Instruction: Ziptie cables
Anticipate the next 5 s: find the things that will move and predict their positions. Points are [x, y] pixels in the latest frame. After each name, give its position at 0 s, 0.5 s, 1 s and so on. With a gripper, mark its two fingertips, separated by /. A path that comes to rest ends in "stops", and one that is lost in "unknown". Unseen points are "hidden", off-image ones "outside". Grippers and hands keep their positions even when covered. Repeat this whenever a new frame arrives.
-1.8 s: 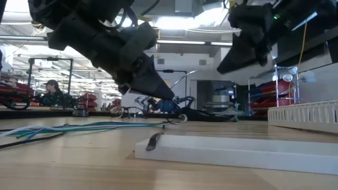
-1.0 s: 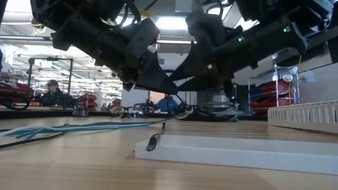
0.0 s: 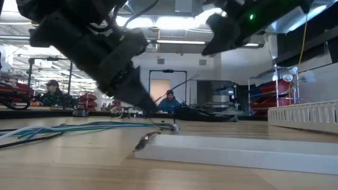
looped black zip tie: [160, 99] [163, 100] [167, 96] [171, 94] [172, 94] [170, 97] [166, 102] [171, 107] [175, 111] [175, 111] [181, 113]
long black zip tie: [148, 136] [142, 140] [142, 140] [142, 140] [142, 140] [142, 140] [142, 140] [141, 140] [141, 139] [141, 140] [136, 140]
robot's left gripper: [157, 108]/[157, 108] [168, 97]/[168, 97] [172, 92]/[172, 92] [173, 90]/[174, 90] [173, 92]/[173, 92] [161, 115]/[161, 115] [164, 111]/[164, 111] [163, 77]/[164, 74] [147, 120]/[141, 125] [147, 127]/[142, 131] [152, 131]/[151, 131]
robot's right gripper: [202, 55]/[202, 55] [202, 76]/[209, 83] [177, 79]/[185, 91] [174, 80]/[180, 87] [178, 82]/[178, 82] [216, 59]/[216, 59] [217, 56]/[220, 57] [215, 55]/[222, 60] [205, 80]/[214, 87] [204, 69]/[212, 78] [205, 84]/[213, 88]

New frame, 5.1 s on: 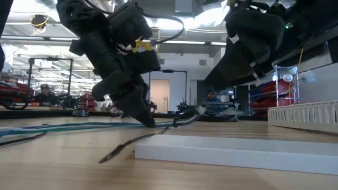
bundle of colored cables: [94, 126] [84, 121] [86, 122] [86, 122] [86, 122] [86, 122] [89, 123] stops
looped black zip tie: [182, 113] [160, 99] [160, 99] [160, 100] [160, 100] [161, 100] [167, 104] stops
long black zip tie: [135, 140] [137, 140] [137, 140] [138, 140] [140, 140] [146, 138] [218, 129] [248, 134] [252, 132] [249, 131] [235, 130]
robot's left gripper: [152, 126]/[152, 126] [134, 114]/[134, 114] [133, 112]/[134, 113] [166, 101]/[172, 98] [166, 125]/[173, 125] [165, 128]/[168, 128] [178, 89]/[179, 89] [172, 71]/[172, 71] [170, 115]/[160, 118] [173, 132]/[164, 134] [165, 132]/[165, 132]
robot's right gripper: [205, 85]/[213, 88] [205, 85]/[213, 88] [205, 85]/[213, 88] [204, 84]/[213, 87] [205, 85]/[214, 88] [205, 93]/[214, 94] [205, 93]/[214, 94] [204, 91]/[211, 92] [204, 91]/[212, 92] [200, 91]/[209, 92] [200, 92]/[209, 93]

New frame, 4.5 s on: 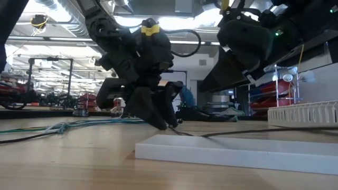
long black zip tie: [249, 131] [235, 130] [221, 129] [209, 129] [209, 129] [209, 129] [210, 128] [212, 124] [224, 117] [234, 110] [238, 107]
robot's left gripper: [173, 132]/[164, 134] [165, 132]/[165, 132] [147, 88]/[147, 88] [145, 73]/[145, 73] [125, 98]/[125, 98] [125, 121]/[122, 119] [130, 133]/[129, 134] [140, 107]/[140, 107] [146, 91]/[146, 91] [157, 82]/[157, 82] [157, 83]/[157, 83]
robot's right gripper: [200, 91]/[209, 92] [200, 92]/[209, 93] [201, 66]/[198, 67] [207, 90]/[202, 82] [208, 106]/[204, 95] [207, 106]/[204, 95] [206, 104]/[203, 93] [194, 97]/[195, 94] [189, 100]/[189, 111] [180, 78]/[177, 104] [180, 90]/[179, 94]

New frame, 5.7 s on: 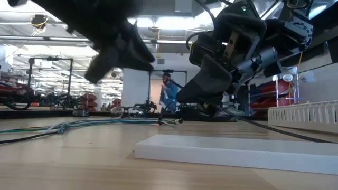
long black zip tie: [232, 115] [224, 108] [211, 90] [218, 93] [226, 95] [228, 98] [229, 99] [235, 100] [242, 97] [243, 96] [239, 105]
robot's left gripper: [153, 61]/[152, 67] [120, 64]/[125, 57] [139, 72]/[144, 61] [148, 68]/[152, 60] [154, 65]/[157, 57] [147, 74]/[150, 68] [152, 83]/[156, 75] [160, 82]/[164, 74] [160, 86]/[164, 79] [164, 83]/[165, 83] [161, 54]/[162, 54]
robot's right gripper: [178, 98]/[178, 98] [170, 94]/[170, 94] [158, 72]/[158, 72] [159, 71]/[159, 72] [159, 73]/[159, 73] [164, 86]/[164, 86] [170, 84]/[170, 84] [175, 87]/[175, 87] [174, 87]/[174, 87] [175, 90]/[175, 90] [179, 92]/[179, 92]

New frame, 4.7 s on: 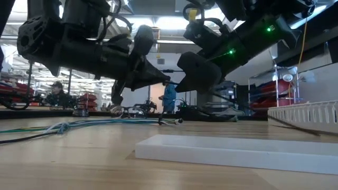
long black zip tie: [240, 106] [239, 105] [239, 105] [238, 102] [243, 93] [243, 105] [230, 75] [223, 56] [220, 54] [219, 57] [217, 60]
robot's left gripper: [165, 78]/[165, 78] [161, 64]/[161, 64] [161, 81]/[168, 71] [163, 88]/[171, 77] [165, 86]/[168, 82] [169, 69]/[169, 69] [165, 49]/[166, 49] [177, 58]/[177, 58] [175, 61]/[179, 54] [177, 51]/[181, 41] [178, 48]/[181, 39]
robot's right gripper: [177, 91]/[177, 91] [181, 91]/[181, 91] [182, 90]/[182, 90] [182, 88]/[182, 88] [181, 88]/[181, 88] [184, 92]/[184, 92] [200, 61]/[200, 61] [196, 48]/[196, 48] [196, 44]/[196, 44] [194, 49]/[194, 49] [194, 52]/[194, 52]

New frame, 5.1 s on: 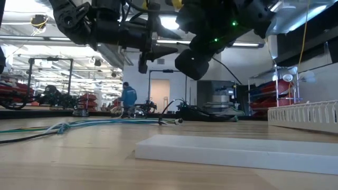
long black zip tie: [217, 61] [210, 59] [203, 65] [196, 74] [202, 79] [201, 65] [198, 65] [199, 66] [197, 64] [190, 60] [185, 57]
robot's left gripper: [178, 50]/[181, 40] [175, 51]/[179, 42] [176, 48]/[177, 45] [178, 46]/[178, 46] [180, 43]/[180, 42] [177, 6]/[177, 6] outside outside [172, 10]/[172, 6] [146, 18]/[147, 10] [159, 11]/[160, 1]
robot's right gripper: [194, 52]/[194, 52] [188, 51]/[188, 51] [180, 52]/[180, 52] [173, 43]/[175, 42] [202, 29]/[204, 31] [229, 72]/[227, 71] [199, 55]/[195, 58] [193, 52]/[192, 54] [190, 56]/[190, 56] [182, 50]/[182, 50] [174, 44]/[174, 44]

